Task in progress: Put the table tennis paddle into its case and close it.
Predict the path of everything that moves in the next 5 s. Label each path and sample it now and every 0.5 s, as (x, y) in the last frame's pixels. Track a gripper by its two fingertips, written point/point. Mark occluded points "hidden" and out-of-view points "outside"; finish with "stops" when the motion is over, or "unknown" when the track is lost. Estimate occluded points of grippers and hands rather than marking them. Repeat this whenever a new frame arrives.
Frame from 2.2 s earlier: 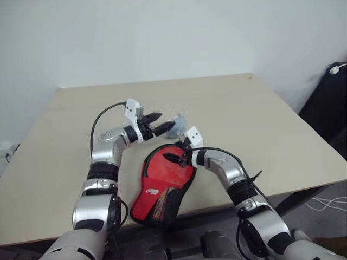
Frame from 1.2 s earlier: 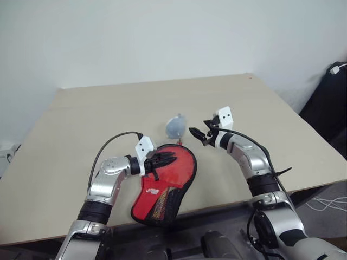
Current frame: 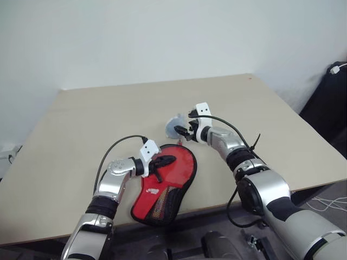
red and black paddle case: (164, 183) (164, 183) (164, 183) (164, 183) (164, 183) (172, 180) (175, 180) stops
blue and white plush zipper charm: (176, 127) (176, 127) (176, 127) (176, 128) (177, 129) (185, 130) (210, 135) (213, 146) (216, 154) (216, 152) (226, 159)
left gripper: (175, 157)/(176, 159) (175, 157)/(176, 159) (175, 157)/(176, 159) (175, 157)/(176, 159) (175, 157)/(176, 159) (175, 158)/(176, 159) (176, 158)/(177, 160) (176, 158)/(177, 160) (176, 158)/(177, 160) (176, 158)/(177, 160) (184, 152)/(185, 154)
right gripper: (174, 127)/(188, 115) (171, 133)/(184, 119) (172, 138)/(182, 128) (178, 141)/(182, 137) (181, 142)/(183, 139) (194, 140)/(195, 138) (210, 146)/(212, 142) (215, 158)/(216, 155) (213, 170)/(214, 166) (211, 171)/(216, 160) (216, 160)/(221, 149)

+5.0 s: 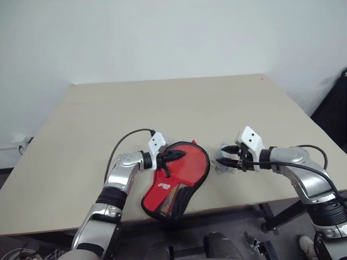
red and black paddle case: (176, 180) (178, 180) (178, 180) (178, 180) (178, 180) (179, 181) (179, 182) (178, 184) (177, 187) (176, 190) (176, 190)
blue and white plush zipper charm: (226, 159) (228, 160) (228, 162) (228, 164) (228, 179) (225, 198) (219, 209) (211, 217) (209, 219) stops
left gripper: (184, 152)/(185, 154) (191, 158)/(192, 160) (192, 158)/(193, 160) (193, 158)/(194, 159) (193, 157)/(194, 159) (194, 158)/(195, 159) (195, 160)/(196, 162) (195, 161)/(196, 164) (194, 165)/(195, 168) (194, 170)/(195, 172) (193, 169)/(194, 171)
right gripper: (216, 160)/(221, 149) (219, 161)/(231, 145) (220, 167)/(233, 152) (220, 170)/(232, 158) (222, 185)/(232, 175) (218, 205)/(229, 193) (212, 218)/(223, 206) (204, 225)/(216, 212) (202, 227)/(214, 214) stops

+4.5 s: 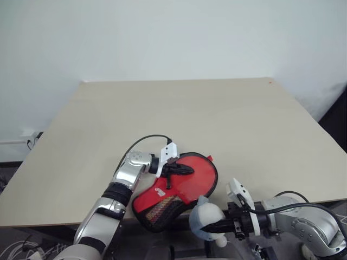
red and black paddle case: (176, 190) (176, 190) (176, 190) (176, 190) (176, 189) (176, 189) (176, 190) (176, 191) (176, 191) (180, 184) (196, 162)
blue and white plush zipper charm: (207, 220) (208, 220) (208, 220) (207, 222) (199, 233) (194, 227) (192, 230) (191, 231) (192, 231) (197, 230) (215, 201)
left gripper: (194, 170)/(195, 172) (193, 169)/(194, 171) (193, 168)/(194, 170) (193, 167)/(194, 170) (192, 166)/(194, 168) (192, 164)/(193, 166) (189, 158)/(190, 160) (185, 152)/(186, 154) (184, 149)/(185, 151) (183, 147)/(184, 149) (186, 147)/(188, 149)
right gripper: (200, 229)/(213, 216) (201, 229)/(213, 216) (202, 229)/(214, 216) (200, 231)/(211, 217) (200, 231)/(202, 207) (207, 182)/(216, 167) (206, 174)/(212, 167) (205, 171)/(210, 168) (209, 170)/(213, 168) (213, 161)/(216, 159) (227, 146)/(229, 143)

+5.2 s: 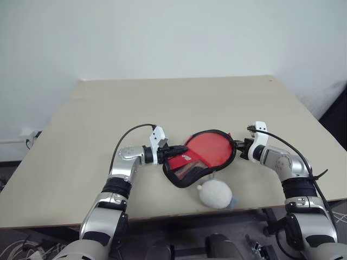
left gripper: (188, 147)/(189, 149) (190, 147)/(191, 149) (192, 147)/(193, 149) (193, 149)/(194, 151) (195, 152)/(197, 154) (197, 155)/(198, 157) (195, 156)/(196, 158) (197, 156)/(197, 158) (204, 166)/(203, 169) (212, 173)/(210, 181) (214, 181)/(210, 192)
right gripper: (230, 144)/(233, 141) (229, 144)/(233, 142) (228, 143)/(236, 140) (224, 155)/(236, 147) (216, 185)/(224, 171) (212, 195)/(221, 180) (213, 189)/(223, 174) (215, 164)/(225, 152) (212, 154)/(218, 148) (209, 148)/(212, 145) (208, 147)/(211, 145)

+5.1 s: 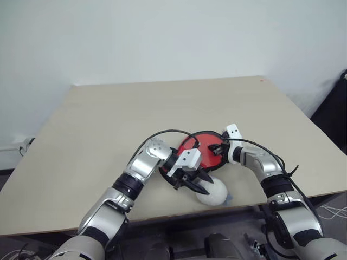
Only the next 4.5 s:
blue and white plush zipper charm: (212, 191) (212, 191) (213, 192) (207, 194) (201, 197) (185, 204) (178, 204) (175, 203) (172, 203) (170, 203)
left gripper: (214, 183)/(210, 194) (219, 174)/(209, 200) (218, 179)/(208, 205) (209, 184)/(203, 202) (200, 190)/(197, 200) (184, 197)/(182, 207) (177, 196)/(174, 205) (180, 177)/(179, 188) (186, 153)/(187, 168) (182, 129)/(189, 145)

